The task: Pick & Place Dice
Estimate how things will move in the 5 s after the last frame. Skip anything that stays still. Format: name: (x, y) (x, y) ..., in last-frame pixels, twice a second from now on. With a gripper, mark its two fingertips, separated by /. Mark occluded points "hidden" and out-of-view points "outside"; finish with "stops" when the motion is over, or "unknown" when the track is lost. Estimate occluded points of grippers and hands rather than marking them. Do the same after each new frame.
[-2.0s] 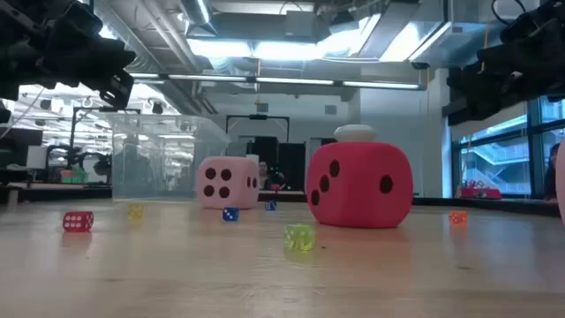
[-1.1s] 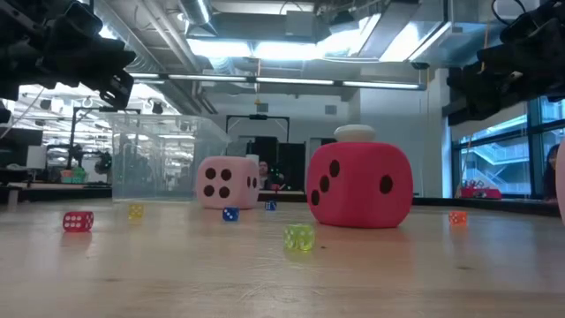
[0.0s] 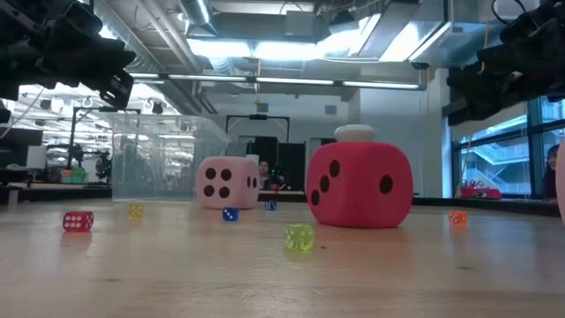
robot's left gripper: (134, 67)/(126, 59) (134, 67)/(126, 59) (152, 34)/(146, 24) (159, 24)/(156, 14) (177, 10)/outside outside outside outside outside outside outside
robot's right gripper: (470, 56)/(443, 80) (469, 43)/(441, 65) (460, 4)/(440, 46) outside/(451, 22) outside/(478, 14) outside outside/(427, 20) outside (431, 45)/(416, 69) (457, 140)/(432, 149) (473, 205)/(433, 198)

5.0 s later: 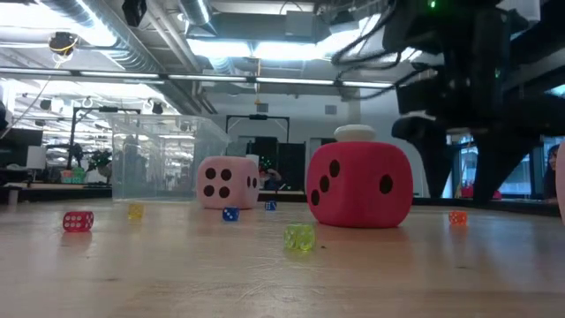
small orange die: (457, 217) (457, 217) (462, 196) (466, 174) (458, 110) (415, 12) hidden hidden hidden hidden hidden
robot's right gripper: (473, 205)/(433, 198) (471, 221)/(445, 215) (467, 222)/(457, 220) (472, 205)/(465, 205) (445, 92)/(443, 97) outside outside outside outside outside outside

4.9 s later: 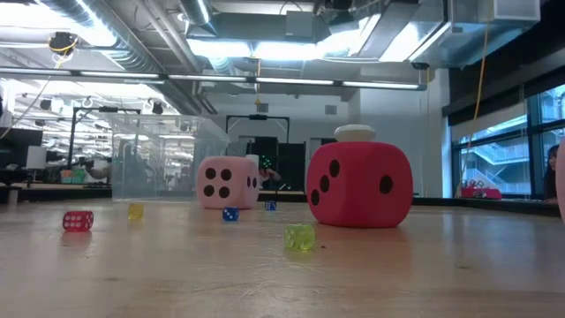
small orange die: hidden hidden hidden hidden hidden hidden hidden hidden hidden (180, 98) (176, 134)
robot's left gripper: outside outside outside outside outside outside outside outside (187, 32)/(188, 31) (183, 109)/(183, 108) (178, 146)/(179, 146)

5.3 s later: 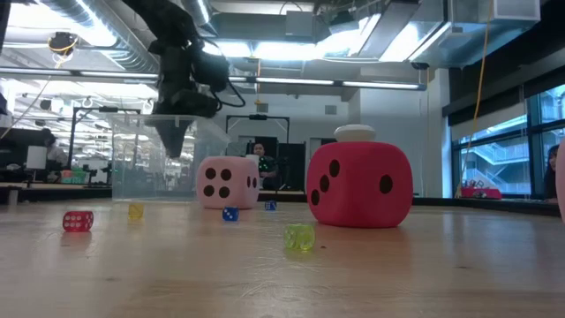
small orange die: (174, 155) (175, 166) (173, 164) (170, 162) (168, 160) (154, 198) stops
clear plastic bin: (169, 158) (173, 157) (180, 158) (178, 158) stops
robot's left gripper: (174, 155)/(175, 155) (174, 168)/(174, 167) (172, 163)/(173, 162) (171, 157)/(171, 157) (167, 157)/(170, 157) (163, 156)/(169, 155) (195, 86)/(201, 81) outside (239, 5)/outside stops

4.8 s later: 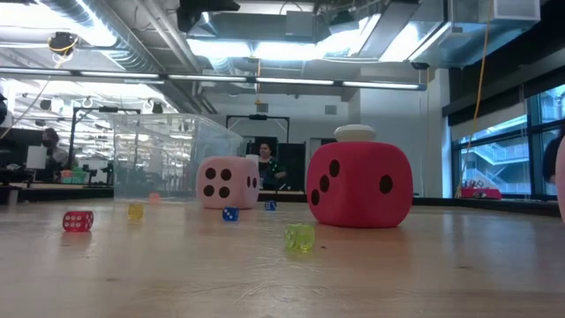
large light pink foam die: (563, 183) (563, 183) (563, 183) (563, 183) (563, 182) (563, 181) (563, 175) (545, 124) (427, 45) hidden hidden
robot's left gripper: (239, 7)/outside (239, 7)/outside (238, 7)/outside (238, 7)/outside (239, 7)/outside (239, 7)/outside (239, 7)/outside outside outside outside outside
robot's right gripper: outside outside outside outside outside/(554, 146) outside outside outside outside/(424, 19) outside outside

